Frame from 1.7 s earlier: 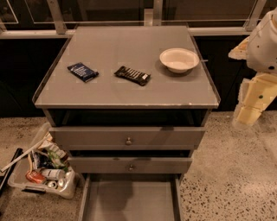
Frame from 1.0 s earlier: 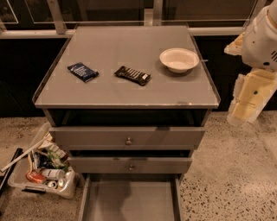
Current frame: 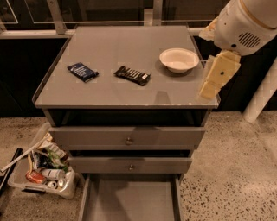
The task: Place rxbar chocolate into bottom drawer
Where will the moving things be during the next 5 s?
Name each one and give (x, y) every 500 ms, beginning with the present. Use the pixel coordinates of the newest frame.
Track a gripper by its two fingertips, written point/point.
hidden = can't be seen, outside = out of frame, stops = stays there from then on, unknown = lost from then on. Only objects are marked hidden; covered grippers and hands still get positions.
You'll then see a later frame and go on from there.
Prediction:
robot gripper with yellow fingers: (203, 100)/(200, 35) (200, 100)/(197, 35) (186, 95)/(187, 34) (167, 87)/(172, 33) (156, 85)/(162, 36) (148, 85)/(154, 41) (141, 86)/(147, 46) (134, 89)/(140, 52) (130, 92)/(138, 57) (131, 91)/(139, 59) (130, 89)/(138, 62)

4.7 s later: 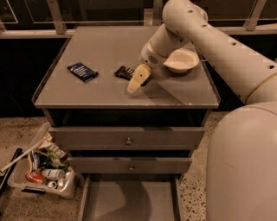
black rxbar chocolate bar: (132, 76) (132, 77) (131, 78) (131, 78) (131, 78) (134, 78) (141, 76) (154, 78) (163, 94) (170, 115) (177, 137)
robot gripper with yellow fingers: (131, 91)/(140, 59) (130, 88)/(137, 64) (130, 85)/(135, 69) (129, 83)/(133, 72) (129, 83)/(133, 72) (134, 83)/(137, 71) (142, 82)/(143, 69) (155, 85)/(157, 69) (164, 101)/(166, 83) (170, 124)/(173, 105) (176, 146)/(180, 126)

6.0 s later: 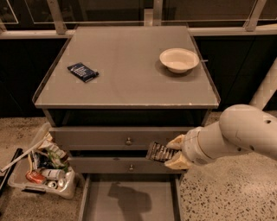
black rxbar chocolate bar: (167, 156) (159, 161) (152, 167) (151, 172) (150, 176) (148, 181) (145, 183) (142, 188) (140, 192) (142, 193) (143, 194)
robot gripper with yellow fingers: (166, 164)/(168, 145) (157, 169)/(159, 151) (151, 175)/(153, 158) (150, 180)/(152, 163) (149, 184)/(151, 169) (147, 188)/(149, 173) (144, 191)/(146, 177) (141, 195)/(143, 181) (139, 199)/(142, 186) (142, 200)/(145, 188) (143, 201)/(146, 189)

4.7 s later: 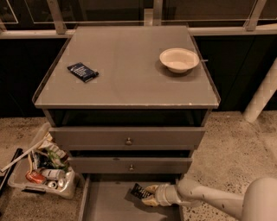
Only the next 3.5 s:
black rxbar chocolate bar: (143, 194) (144, 194) (142, 196) (140, 199) (139, 200) (139, 201) (138, 202) (139, 204)
robot gripper with yellow fingers: (142, 201)/(145, 189) (143, 201)/(146, 190) (142, 203)/(145, 191) (139, 205)/(143, 194) (139, 207)/(142, 195) (138, 207)/(142, 196) (138, 209)/(142, 198) (138, 216)/(145, 192)

